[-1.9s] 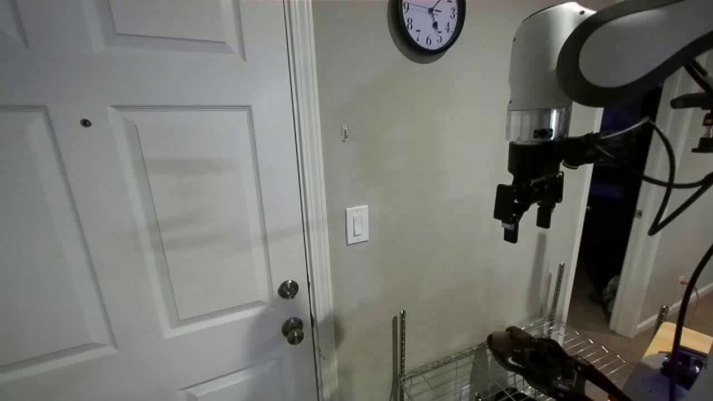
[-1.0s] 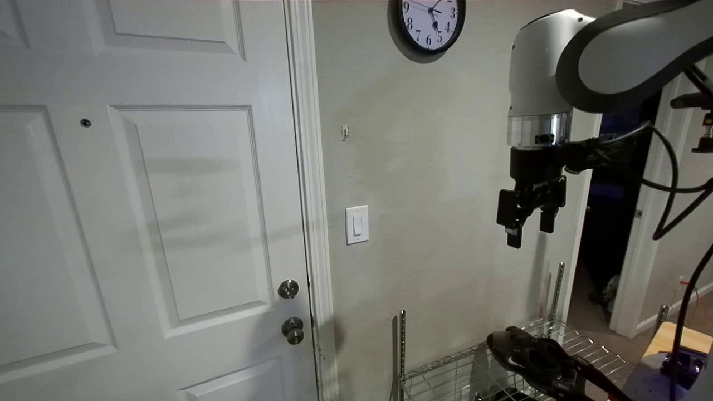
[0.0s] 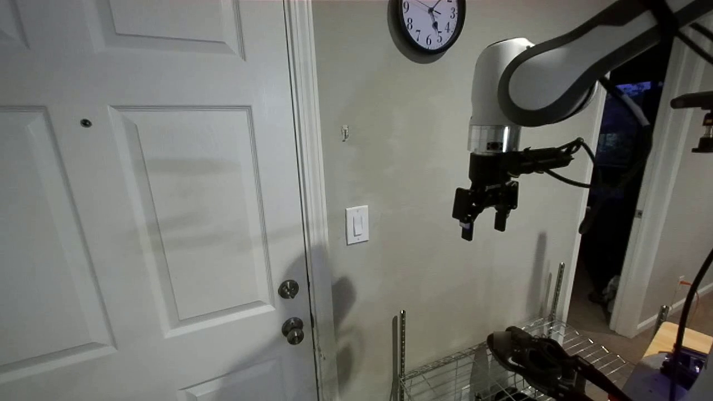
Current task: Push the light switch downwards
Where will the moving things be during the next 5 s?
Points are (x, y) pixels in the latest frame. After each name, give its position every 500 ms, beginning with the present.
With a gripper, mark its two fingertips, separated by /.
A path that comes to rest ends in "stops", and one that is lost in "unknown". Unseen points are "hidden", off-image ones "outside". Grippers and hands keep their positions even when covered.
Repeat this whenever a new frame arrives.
gripper: (499, 230)/(469, 238) (459, 227)/(431, 236) (432, 217)/(405, 225) (416, 214)/(389, 221) (416, 214)/(389, 221) (413, 217)/(386, 224) (395, 228)/(369, 234) (384, 239)/(358, 245) (382, 238)/(357, 244) (375, 229)/(352, 234) (366, 231)/(355, 233)

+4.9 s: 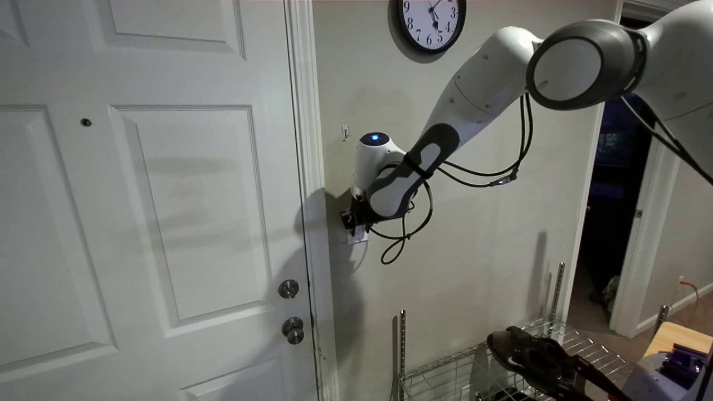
gripper: (367, 231)/(353, 233) (359, 232)/(357, 232) (357, 232)/(357, 232) (353, 235)/(353, 235) (364, 236)/(363, 236) (366, 235)/(366, 235) (362, 230)/(362, 230) (362, 230)/(361, 230) (354, 240)/(354, 240) (357, 240)/(356, 240) (359, 235)/(359, 235)

